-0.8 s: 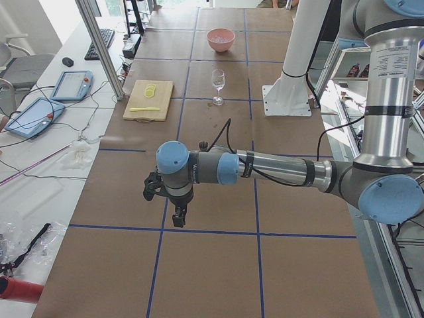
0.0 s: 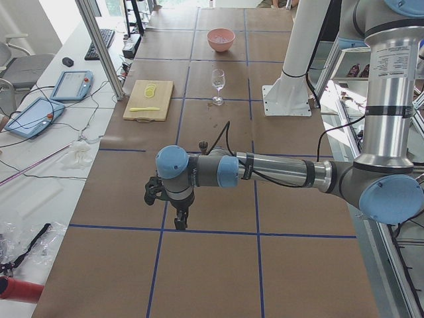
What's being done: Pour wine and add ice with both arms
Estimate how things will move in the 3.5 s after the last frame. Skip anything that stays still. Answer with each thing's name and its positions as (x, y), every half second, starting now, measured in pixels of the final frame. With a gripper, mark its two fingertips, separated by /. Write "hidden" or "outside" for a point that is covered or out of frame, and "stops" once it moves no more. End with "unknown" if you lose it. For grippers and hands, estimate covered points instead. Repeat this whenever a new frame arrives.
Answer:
robot's left gripper: (185, 226)/(189, 202) (184, 226)/(189, 202) (184, 225)/(189, 202) (184, 225)/(189, 202) (183, 223)/(188, 200) (179, 222)/(185, 198) (175, 227)/(181, 202) (174, 227)/(180, 202)

